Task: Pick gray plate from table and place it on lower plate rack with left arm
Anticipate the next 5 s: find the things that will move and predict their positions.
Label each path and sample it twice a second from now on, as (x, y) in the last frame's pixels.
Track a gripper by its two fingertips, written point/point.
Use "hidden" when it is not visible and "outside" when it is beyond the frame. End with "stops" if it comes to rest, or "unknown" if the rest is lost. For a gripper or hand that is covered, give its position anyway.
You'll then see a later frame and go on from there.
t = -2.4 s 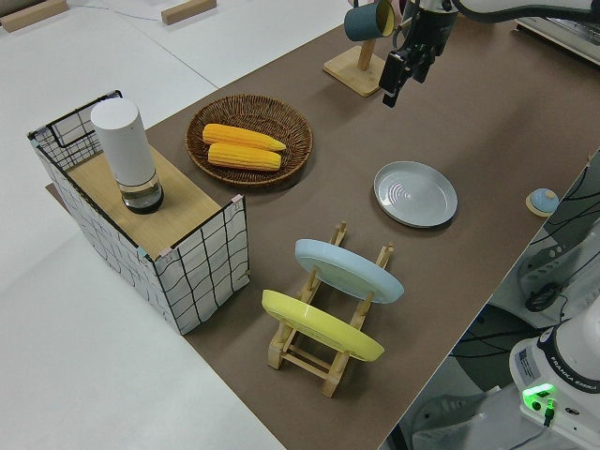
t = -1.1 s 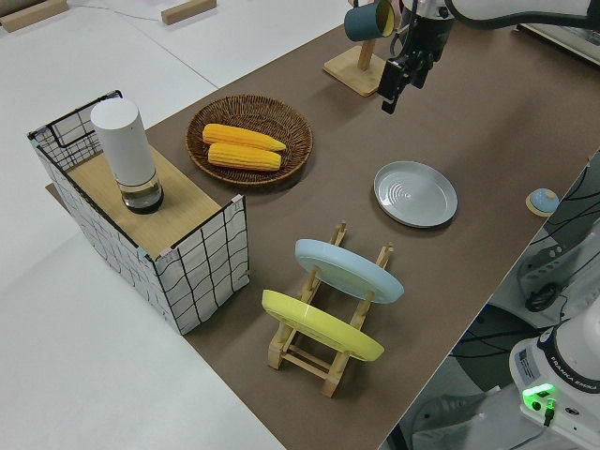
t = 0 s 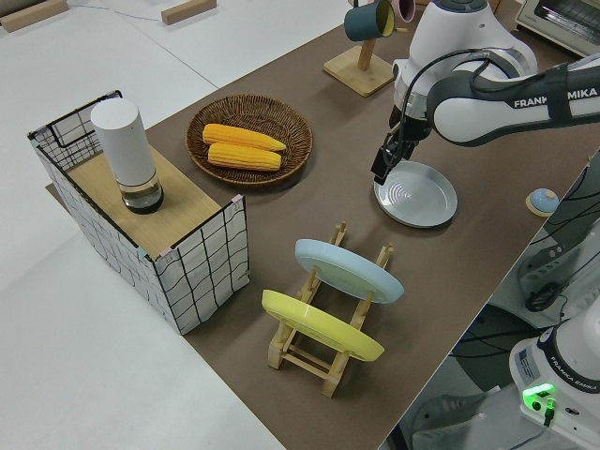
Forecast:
gray plate: (415, 194) (415, 194) (415, 194) (415, 194) (415, 193) (414, 191) (411, 188) (409, 186) (411, 177) (418, 164) (413, 158)
robot's left gripper: (402, 159)/(379, 182) (400, 178)/(378, 201) (398, 185)/(376, 208) (394, 190)/(372, 213) (391, 195)/(372, 215) (382, 203)/(378, 208) (382, 204)/(378, 207) (385, 207)/(382, 210) (388, 199)/(387, 199) (396, 177)/(395, 178) (404, 145)/(403, 146)

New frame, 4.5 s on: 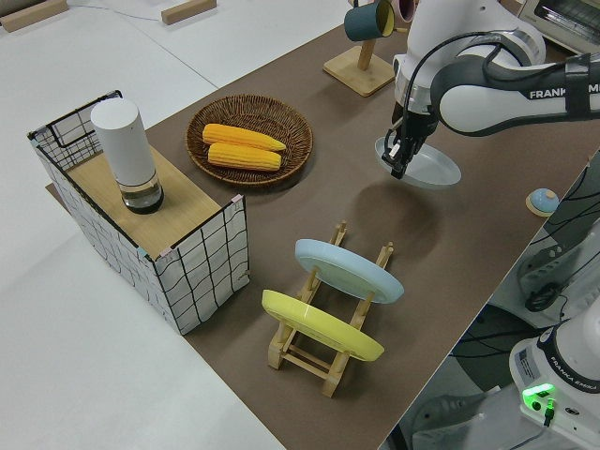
gray plate: (418, 163) (413, 158) (407, 155) (402, 168) (396, 181) (389, 197) (386, 212) (384, 222) (382, 227) (379, 229) (376, 230)
robot's left gripper: (397, 175)/(396, 175) (403, 144)/(402, 145) (383, 152)/(382, 152) (375, 151)/(374, 151) (378, 157)/(377, 156) (382, 175)/(382, 175) (384, 197)/(384, 197) (388, 206)/(388, 205) (385, 214)/(385, 214) (381, 214)/(382, 214) (375, 218)/(375, 218)

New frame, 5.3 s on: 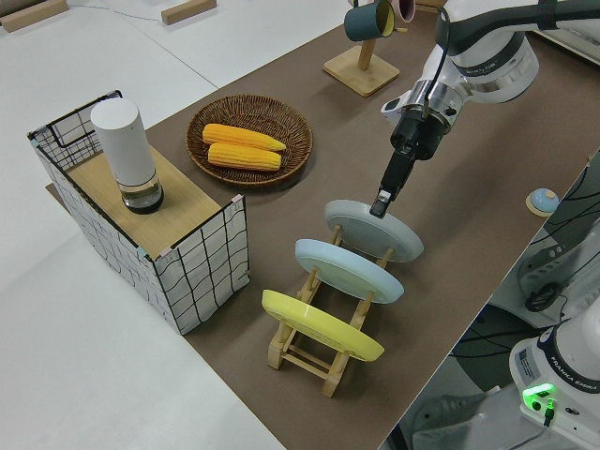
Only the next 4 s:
robot's left gripper: (375, 217)/(375, 217) (372, 218)/(374, 207) (372, 180)/(368, 167) (403, 126)/(389, 134) (423, 105)/(401, 126) (415, 91)/(385, 109) (415, 87)/(384, 105) (412, 78)/(382, 97) (416, 71)/(385, 90)

